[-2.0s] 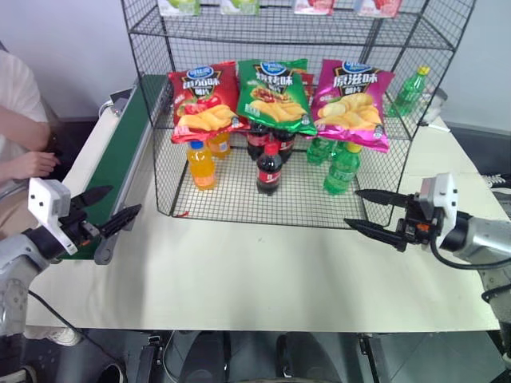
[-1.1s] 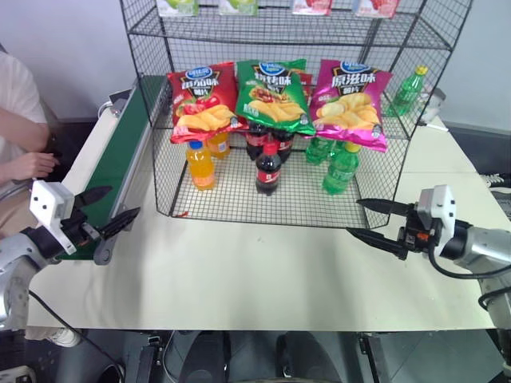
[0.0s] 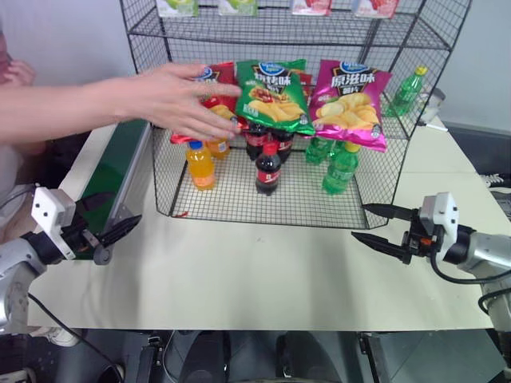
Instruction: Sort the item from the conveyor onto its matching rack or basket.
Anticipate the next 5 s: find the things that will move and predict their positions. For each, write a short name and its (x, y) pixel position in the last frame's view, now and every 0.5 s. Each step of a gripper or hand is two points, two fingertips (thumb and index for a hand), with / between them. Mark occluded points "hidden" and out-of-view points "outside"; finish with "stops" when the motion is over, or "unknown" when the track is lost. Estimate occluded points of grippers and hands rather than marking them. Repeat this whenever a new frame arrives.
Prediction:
green chip bag: (274, 97) (209, 38) (11, 89) (52, 93) (113, 48) (138, 66) (137, 98) (130, 118) (119, 135) (105, 158) (95, 182)
left gripper: (116, 193)/(143, 215) (117, 192)/(144, 216) (118, 193)/(145, 215) (120, 199)/(145, 221) (124, 198)/(149, 220) (123, 199)/(148, 222) (114, 201)/(142, 225) (84, 202)/(119, 231) (47, 210)/(77, 241) (26, 214)/(54, 243) (48, 210)/(73, 239)
right gripper: (362, 207)/(350, 233) (362, 206)/(350, 232) (356, 201)/(347, 228) (345, 202)/(337, 229) (341, 208)/(333, 233) (337, 205)/(329, 232) (332, 202)/(324, 229) (310, 199)/(304, 231) (275, 207)/(271, 247) (272, 201)/(267, 243) (277, 205)/(271, 247)
hand on the left: (205, 69)/(242, 91) (170, 38)/(164, 6) (28, 68)/(42, 49) (31, 94)/(42, 100) (92, 43)/(94, 41) (94, 56)/(98, 53) (46, 78)/(54, 79) (37, 142)/(44, 145) (36, 158)/(42, 161) (32, 160)/(38, 164) (32, 160)/(38, 164)
hand on the right: (8, 75)/(11, 64) (5, 75)/(10, 63) (54, 97)/(78, 94) (50, 99)/(72, 105) (42, 105)/(57, 119) outside outside outside outside outside outside

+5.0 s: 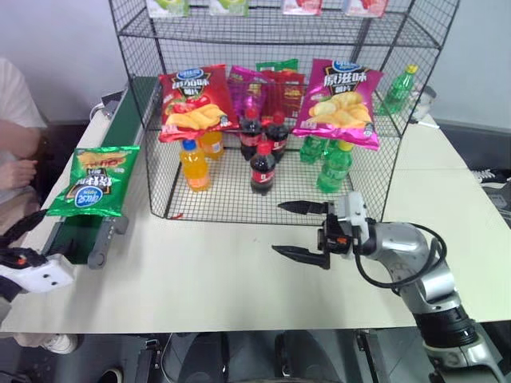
green chip bag: (95, 182) (86, 205) (87, 198) (95, 186) (144, 208) (219, 222) (256, 223) (256, 228) (258, 231) (272, 197) (274, 155)
left gripper: (48, 210)/(73, 239) (64, 193)/(81, 222) (80, 203)/(85, 213) (95, 191)/(96, 197) (139, 210)/(137, 212) (204, 223)/(201, 220) (237, 219)/(233, 216) (240, 223)/(235, 219) (235, 231)/(218, 211) (189, 206)/(198, 223) (178, 192)/(199, 217)
right gripper: (277, 205)/(271, 247) (283, 206)/(277, 246) (286, 203)/(278, 243) (286, 200)/(277, 240) (291, 206)/(283, 244) (299, 217)/(293, 255) (296, 230)/(289, 274) (284, 251)/(278, 268) (280, 255)/(275, 264) (281, 217)/(277, 223) (294, 162)/(291, 168)

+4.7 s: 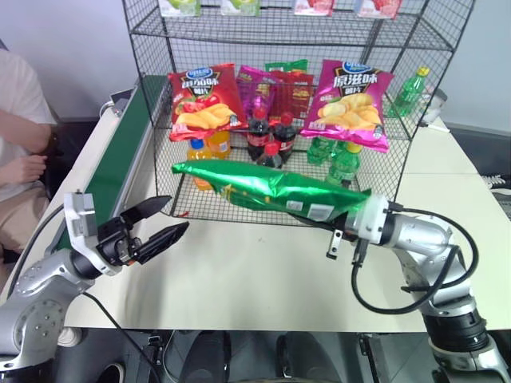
green chip bag: (271, 190) (276, 132) (279, 95) (279, 90) (279, 85) (270, 93) (263, 100) (263, 96) (261, 92) (260, 94) (260, 97)
magenta chip bag: (347, 105) (347, 105) (346, 103) (343, 101) (339, 98) (333, 103) (328, 110) (340, 110) stops
left gripper: (172, 197)/(190, 223) (183, 189)/(205, 213) (190, 184)/(215, 207) (192, 185)/(218, 207) (195, 185)/(221, 206) (197, 187)/(224, 208) (199, 189)/(226, 209) (201, 191)/(228, 211) (204, 191)/(230, 212) (197, 189)/(224, 213) (188, 187)/(215, 214)
right gripper: (284, 203)/(281, 209) (300, 134)/(297, 141) (308, 92)/(305, 100) (304, 90)/(300, 98) (300, 87)/(295, 96) (298, 79)/(275, 117) (287, 77)/(265, 128) (296, 70)/(275, 124) (287, 74)/(269, 127) (300, 91)/(284, 141) (319, 111)/(306, 157)
hand on the left: (41, 156)/(47, 159) (39, 157)/(45, 160) (36, 158)/(43, 161) (34, 160)/(40, 163) stops

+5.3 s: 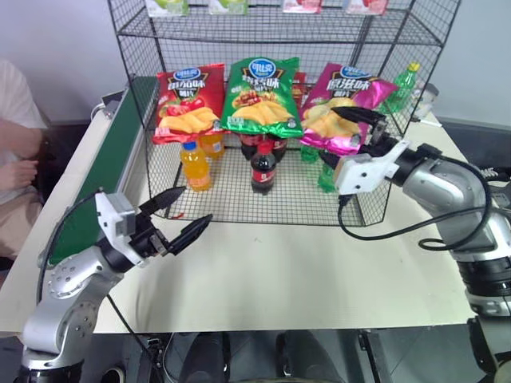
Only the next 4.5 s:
magenta chip bag: (342, 109) (342, 109) (352, 100) (355, 101) (346, 104) (335, 108) (339, 102) (344, 100) (344, 99) (354, 102)
left gripper: (187, 187)/(213, 215) (191, 186)/(217, 211) (196, 188)/(223, 214) (200, 185)/(226, 211) (202, 186)/(229, 212) (204, 187)/(231, 212) (207, 186)/(234, 211) (209, 187)/(237, 212) (210, 188)/(237, 213) (197, 188)/(223, 214)
right gripper: (331, 109)/(318, 152) (339, 117)/(338, 143) (354, 115)/(354, 126) (365, 118)/(366, 129) (357, 124)/(360, 135) (347, 129)/(352, 140) (349, 123)/(354, 134) (355, 116)/(359, 137) (377, 124)/(365, 153) (354, 157)/(334, 185)

